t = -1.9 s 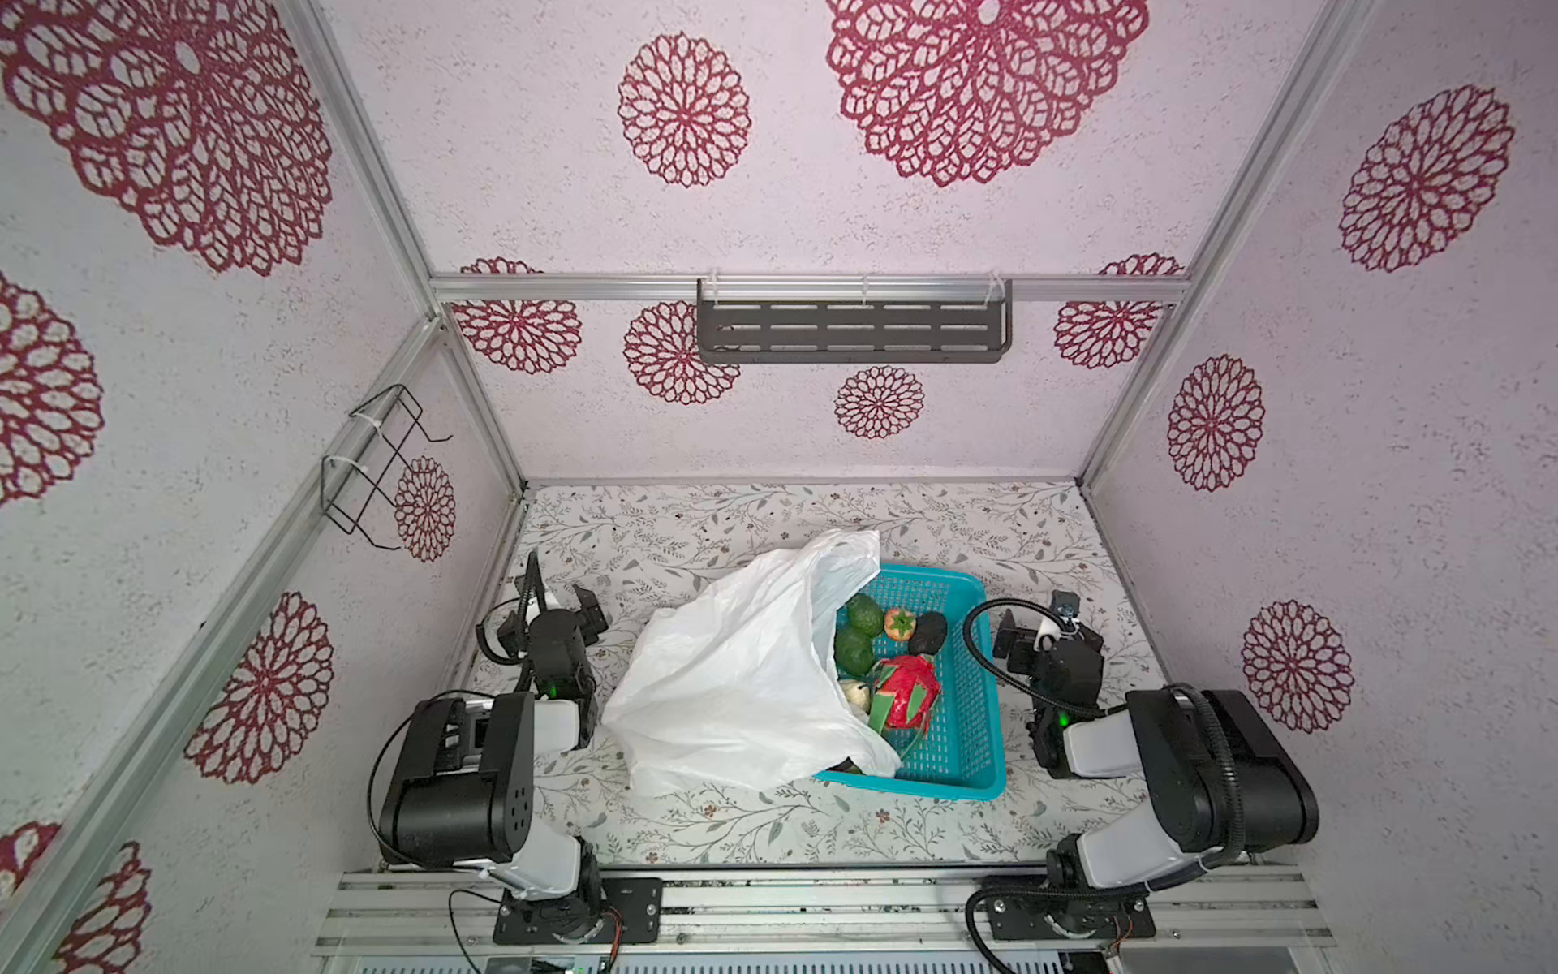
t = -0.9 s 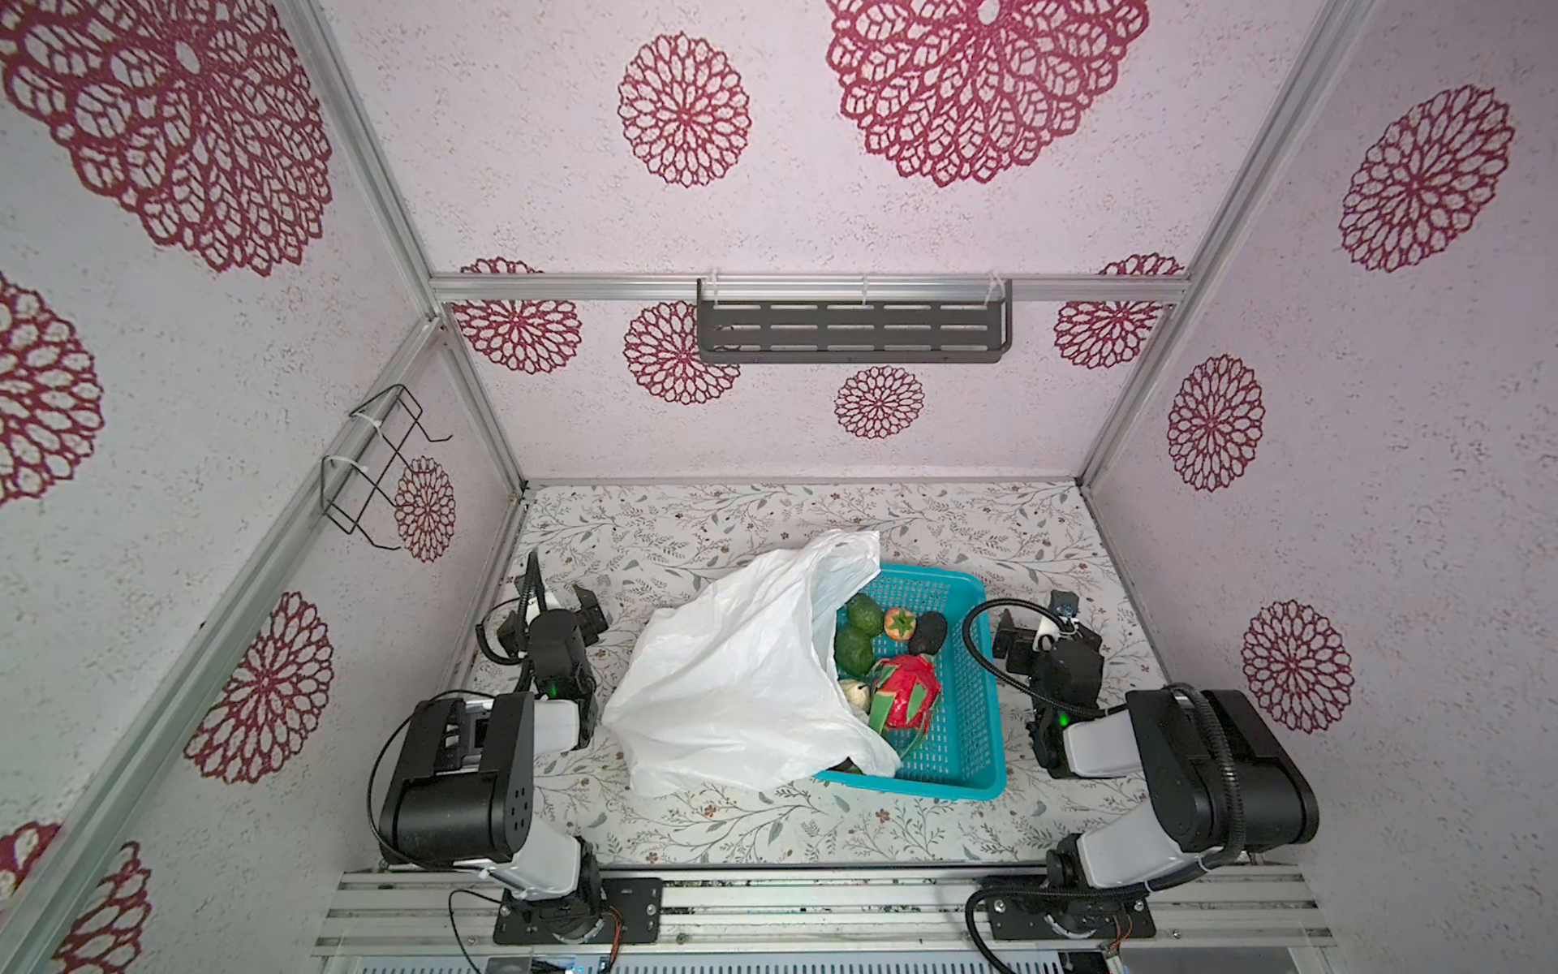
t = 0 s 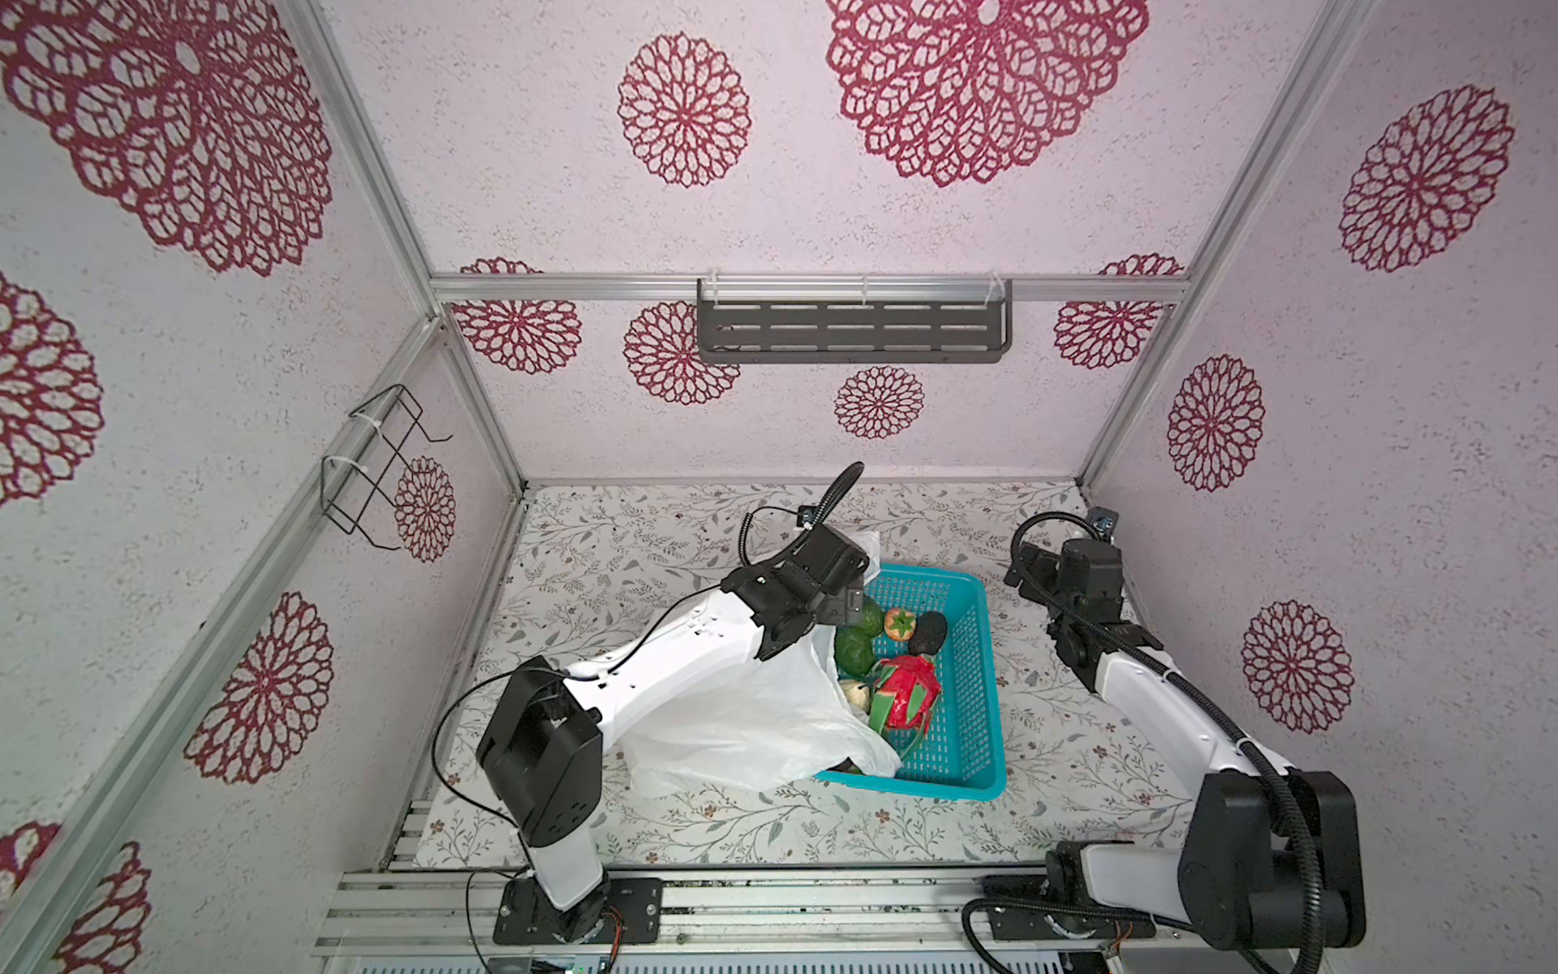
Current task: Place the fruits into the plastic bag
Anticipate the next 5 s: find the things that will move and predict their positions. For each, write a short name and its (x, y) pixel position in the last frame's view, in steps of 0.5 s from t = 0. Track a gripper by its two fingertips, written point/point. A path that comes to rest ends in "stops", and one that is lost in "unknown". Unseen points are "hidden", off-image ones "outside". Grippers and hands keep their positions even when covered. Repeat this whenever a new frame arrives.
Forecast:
white plastic bag: (745, 672) (745, 672) (767, 648) (764, 609) (750, 584) (737, 579) (736, 612) (734, 618) stops
cream-coloured pear: (852, 696) (852, 696) (852, 694) (845, 682) (843, 685) (842, 687) hidden hidden hidden (833, 587) (761, 622)
robot's left gripper: (783, 584)/(846, 588) (771, 616)/(809, 621) (788, 584)/(789, 585) (767, 551)/(768, 551) (748, 508)/(750, 508) (718, 516)/(719, 516) (718, 541)/(719, 540) stops
robot's right gripper: (1024, 550)/(1086, 573) (1019, 562)/(1080, 584) (1001, 555)/(1050, 570) (929, 554)/(975, 559) (883, 633)/(925, 629) (843, 648)/(881, 636) (827, 679)/(862, 663) (824, 690)/(860, 668) (841, 697)/(863, 684) (842, 590)/(869, 577) (728, 638)/(746, 620)

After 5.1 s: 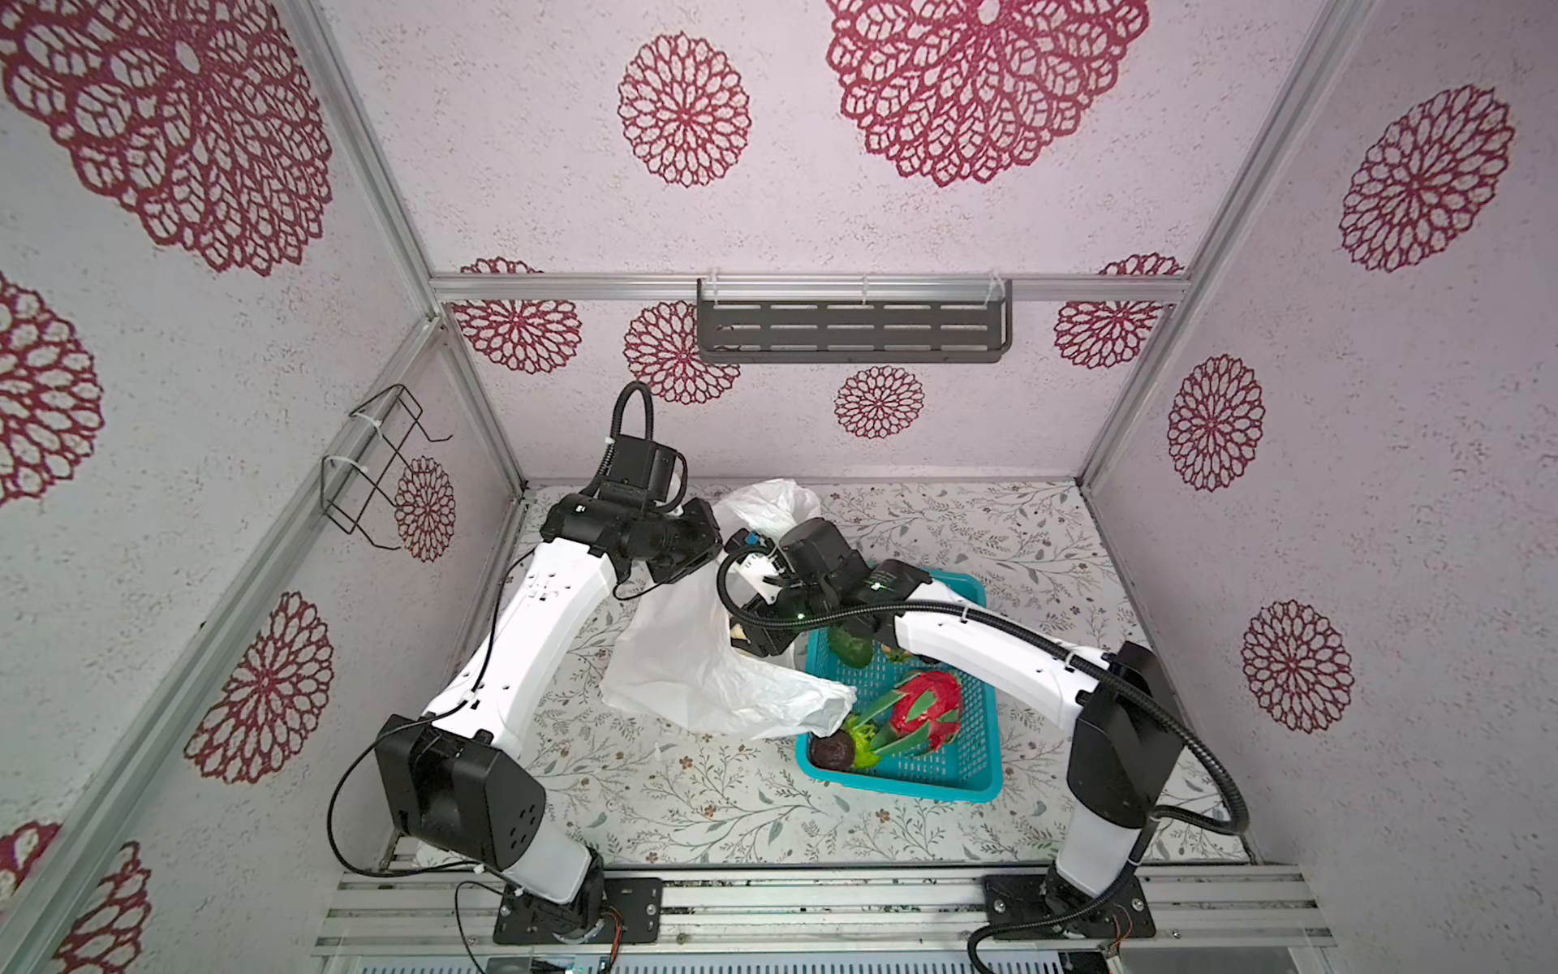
white plastic bag: (723, 626) (735, 633) (743, 628) (731, 649) (726, 652) (743, 631) (751, 627) (755, 628) (755, 626) (766, 616) (764, 611)
cream-coloured pear: (743, 631) (777, 587) (777, 589) hidden (767, 655) hidden hidden hidden hidden hidden hidden
robot's right gripper: (722, 634)/(741, 616) (774, 586)/(800, 579) (770, 587)/(795, 577) (730, 624)/(754, 610) (728, 633)/(767, 610) (756, 608)/(799, 582) (803, 617)/(842, 596) (774, 671)/(813, 642) (797, 676)/(837, 639) (844, 610)/(897, 590) (888, 572)/(945, 577)

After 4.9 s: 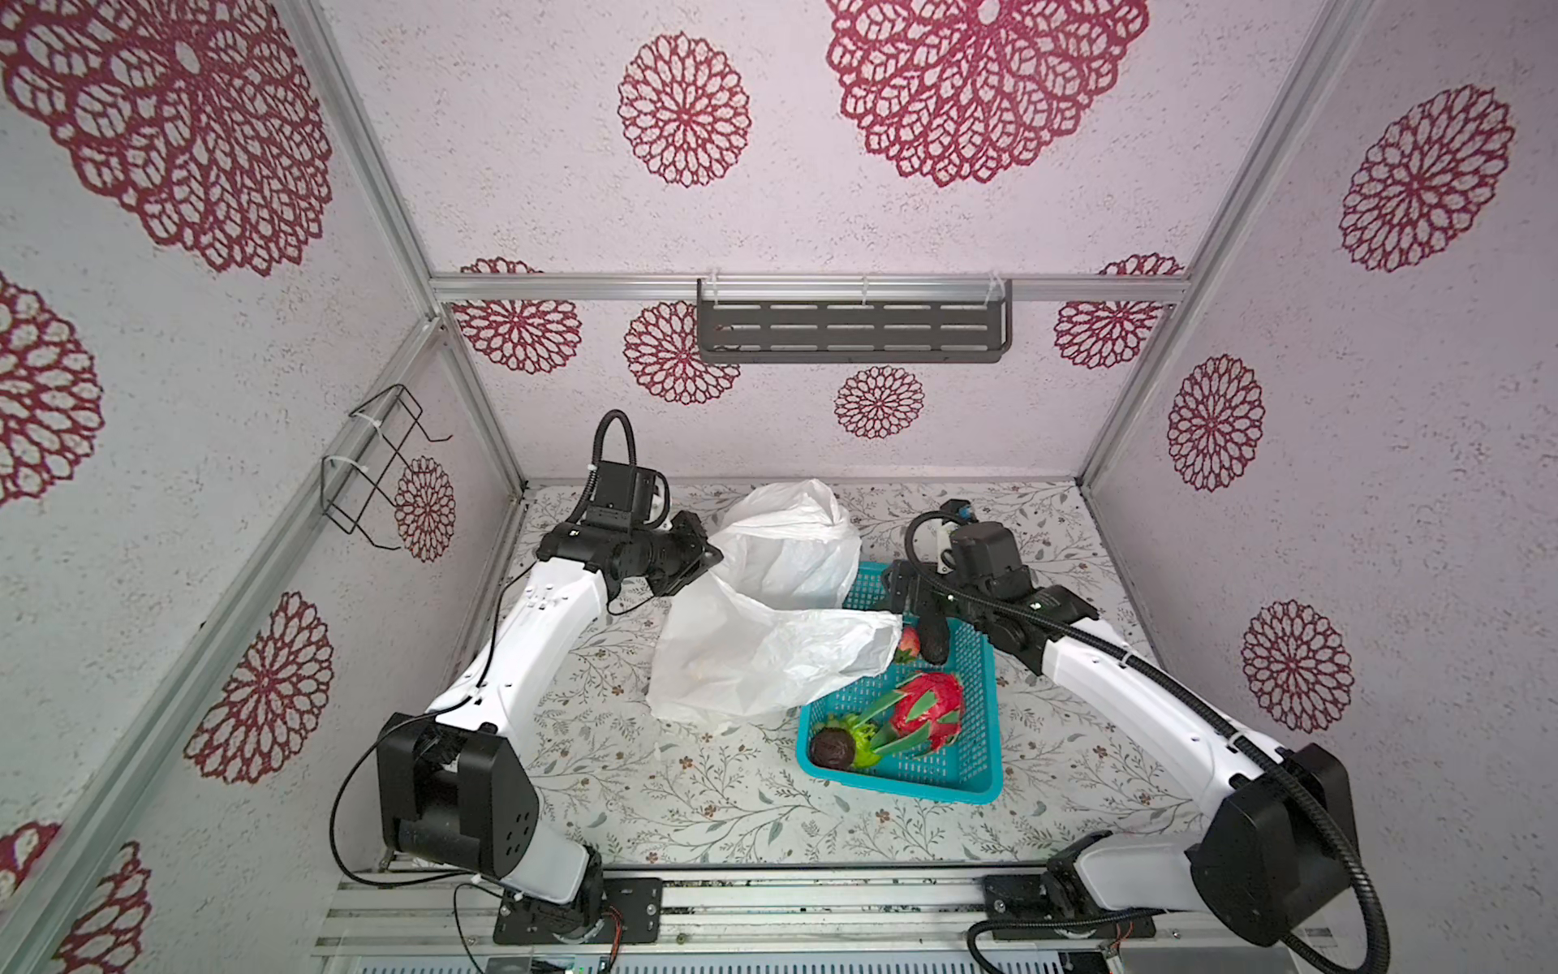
green avocado: hidden hidden hidden hidden (876, 587) (833, 580) (782, 616) hidden hidden hidden hidden
robot's right gripper: (883, 576)/(940, 580) (879, 597)/(923, 600) (847, 649)/(881, 650) (843, 641)/(867, 643) (872, 605)/(897, 605) (827, 596)/(850, 589) (770, 643)/(791, 632) (772, 638)/(810, 616) (836, 580)/(878, 569) (881, 595)/(927, 599) (870, 609)/(904, 612)

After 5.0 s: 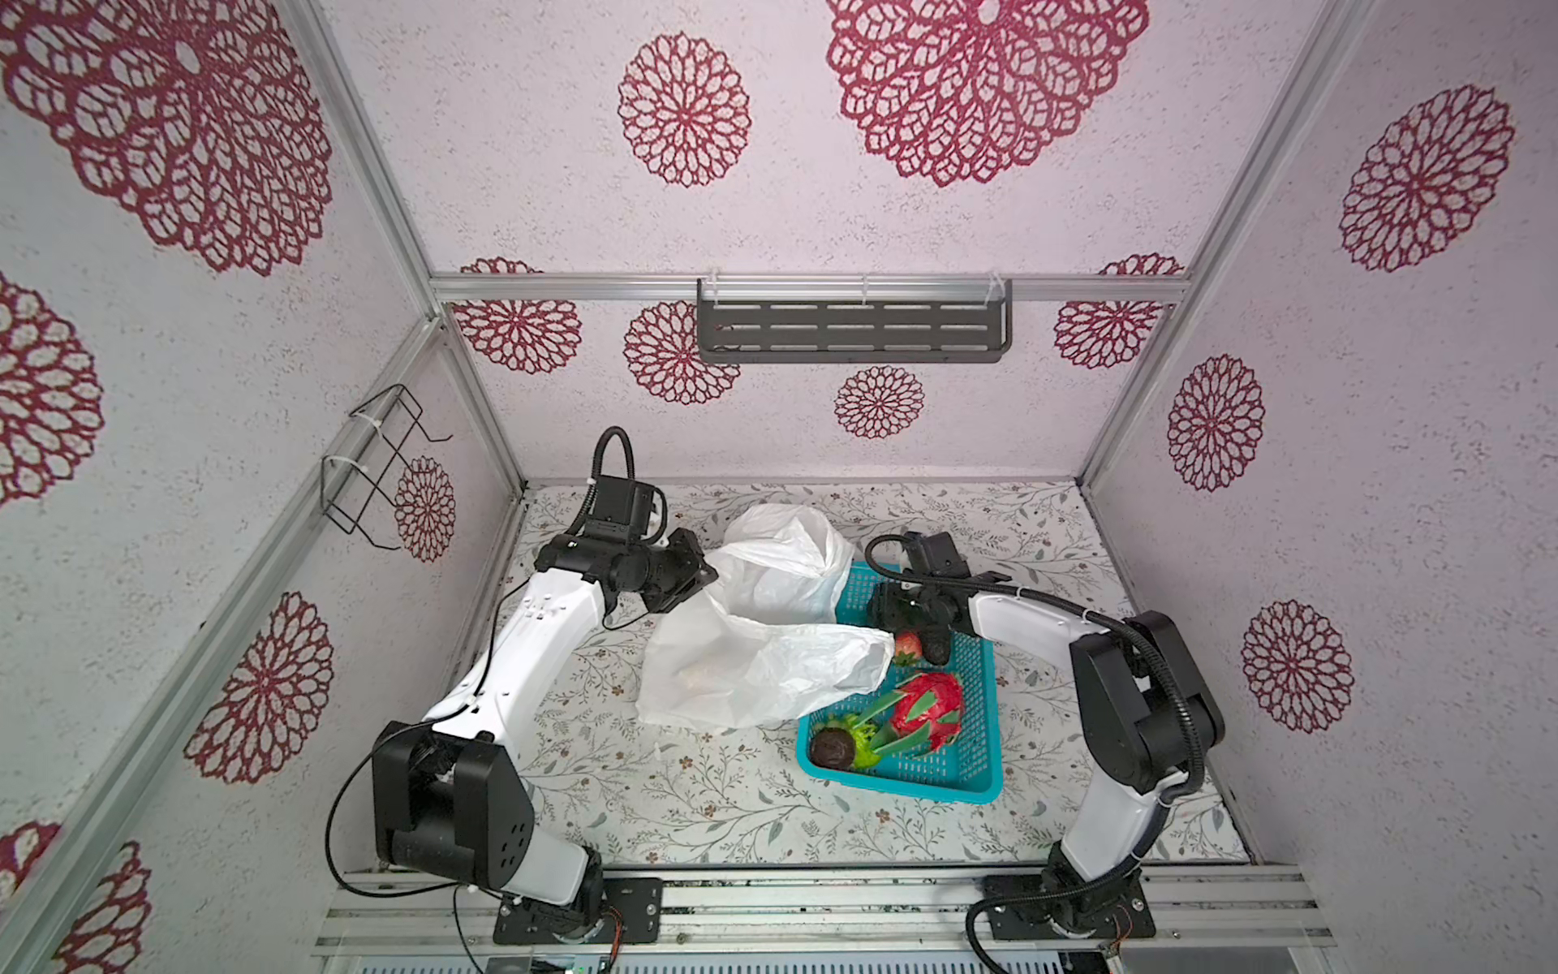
green avocado: (884, 621) (884, 616) (852, 601) (796, 631) hidden hidden hidden hidden hidden hidden hidden
black avocado: (935, 640) (935, 640) (935, 640) (935, 640) (935, 640) (935, 640) (935, 640) (923, 640) (890, 626) (803, 626) hidden
red strawberry: (903, 648) (903, 648) (903, 648) (903, 648) (903, 648) (903, 648) (903, 648) (882, 639) (872, 636) hidden (874, 643)
robot's right gripper: (870, 609)/(904, 612) (872, 608)/(895, 610) (841, 593)/(859, 590) (767, 648)/(786, 638) (774, 639)/(808, 620) (872, 573)/(916, 573) (906, 614)/(948, 623) (909, 630)/(938, 636) (887, 592)/(912, 596) (761, 616)/(780, 608) (768, 629)/(801, 616)

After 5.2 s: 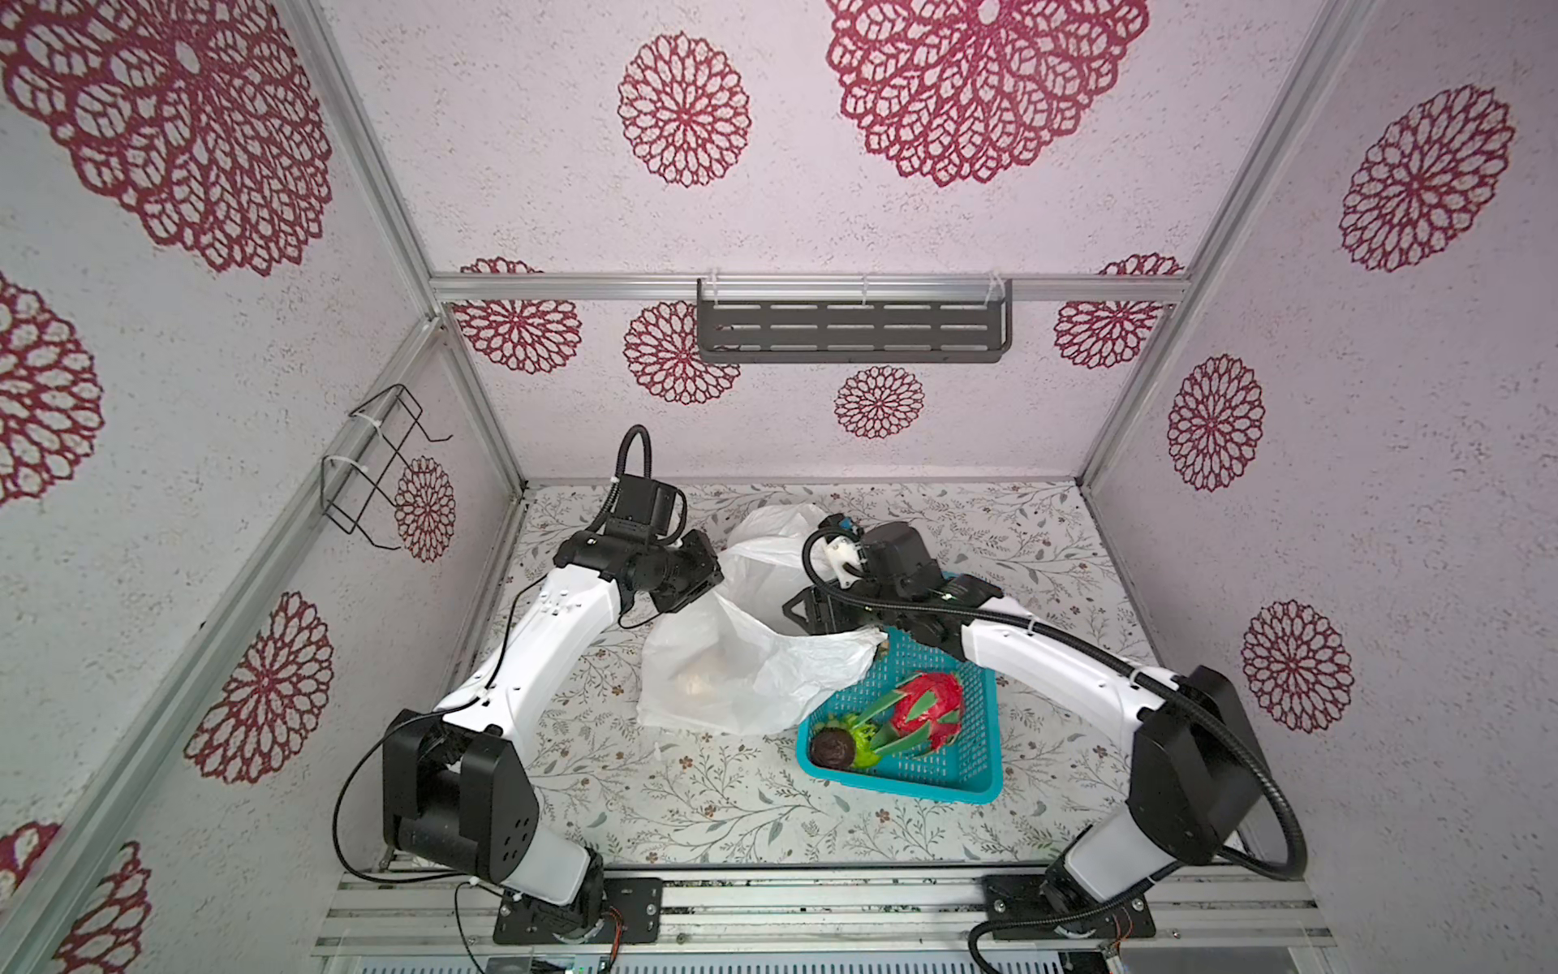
red strawberry: (874, 643) (874, 640) (870, 635) (863, 625) (867, 628) hidden (881, 619) (874, 584) (804, 610) hidden hidden
robot's right gripper: (787, 608)/(821, 596) (894, 580)/(935, 590) (875, 640)/(914, 648) (851, 644)/(890, 647) (850, 636)/(888, 639) (856, 611)/(899, 614) (866, 617)/(892, 619) (868, 577)/(891, 577) (749, 613)/(770, 603) (781, 595)/(817, 580) (902, 604)/(946, 604)

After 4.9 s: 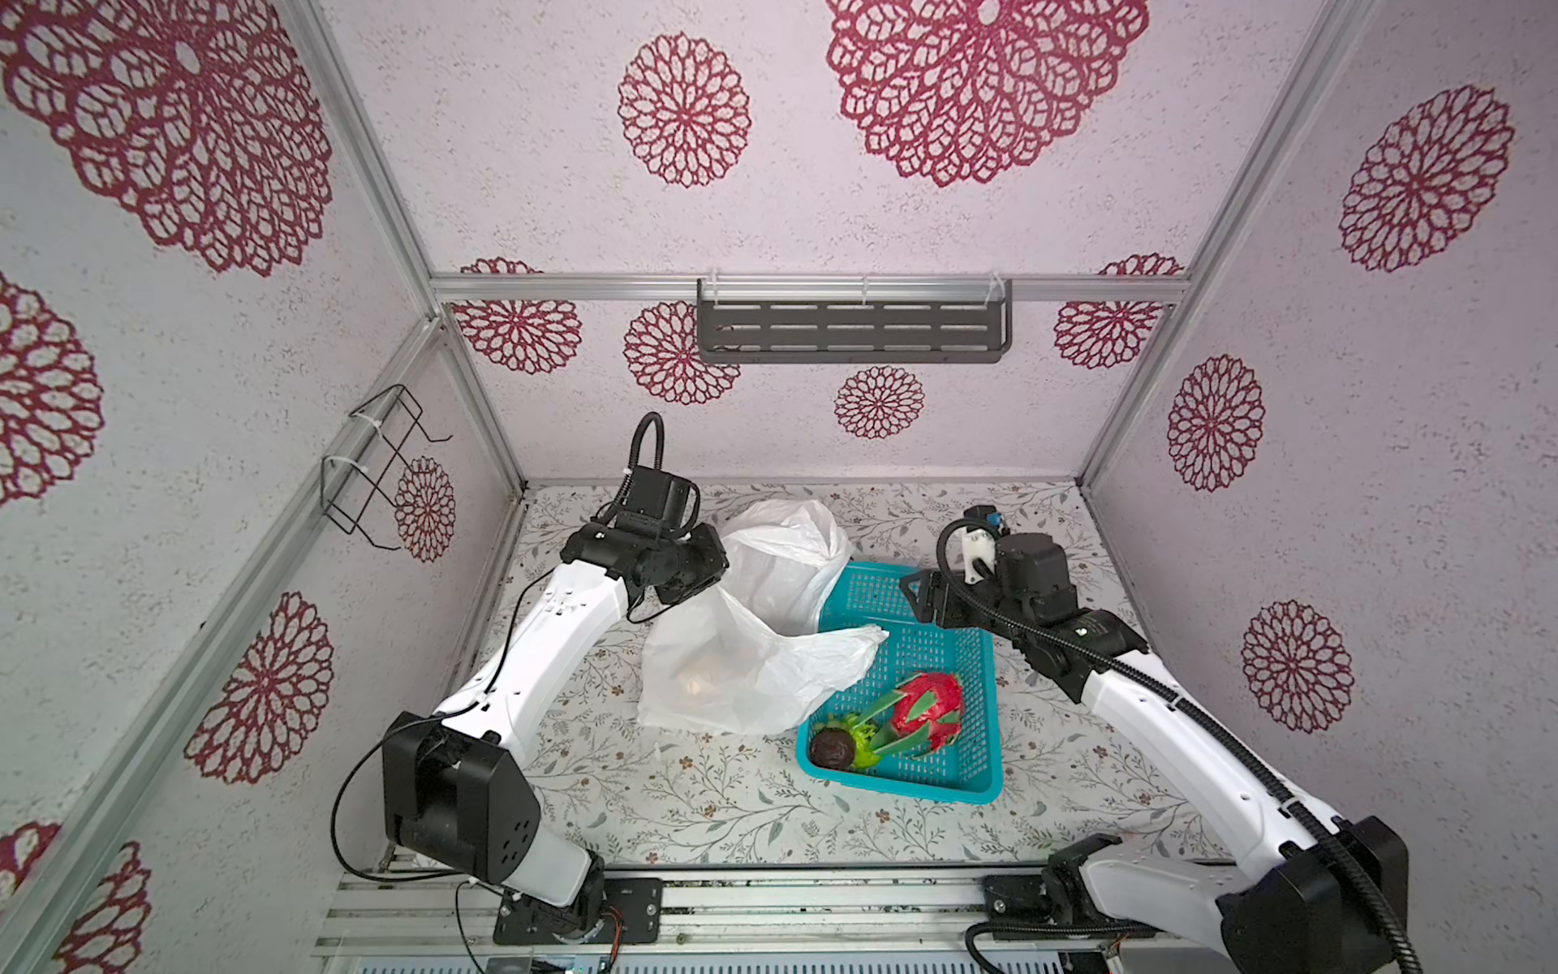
dark purple round fruit: (830, 748) (830, 748) (830, 748) (851, 737) (901, 669) (859, 607) hidden hidden hidden hidden (760, 636)
lime-green round fruit: (857, 745) (857, 745) (860, 747) (870, 740) (856, 719) (852, 712) stops
robot's right gripper: (902, 583)/(947, 583) (865, 718)/(899, 698) (825, 745)/(847, 720) (824, 748)/(837, 734) (887, 656)/(902, 646) (859, 582)/(872, 574) (739, 627)/(756, 614) (767, 593)/(802, 572) (893, 590)/(936, 585) (845, 696)/(881, 679) (830, 710)/(864, 691)

